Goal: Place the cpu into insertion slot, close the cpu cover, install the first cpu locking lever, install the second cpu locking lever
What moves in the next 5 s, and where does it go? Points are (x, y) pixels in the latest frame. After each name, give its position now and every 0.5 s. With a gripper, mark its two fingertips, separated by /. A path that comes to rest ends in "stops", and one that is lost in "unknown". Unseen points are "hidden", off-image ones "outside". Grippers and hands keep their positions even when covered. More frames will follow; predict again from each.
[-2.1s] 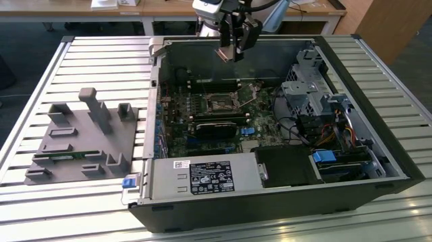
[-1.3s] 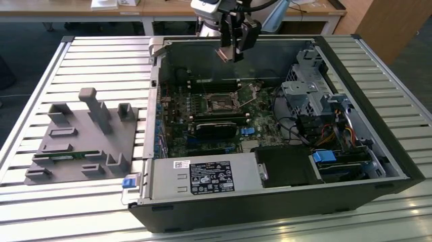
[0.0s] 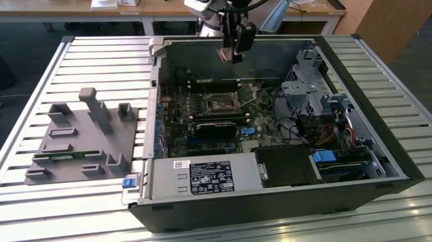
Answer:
square silver CPU: (227, 54) (227, 54) (228, 55) (228, 57) (228, 58) (228, 60) (228, 62) (228, 64) (228, 67) stops
gripper: (235, 70)/(228, 57) (234, 70)/(228, 57) (234, 71)/(229, 57) (234, 71)/(230, 58) (233, 73)/(230, 59) (233, 76)/(229, 62) (232, 78)/(229, 65) (232, 81)/(229, 68) (232, 83)/(228, 70) stops

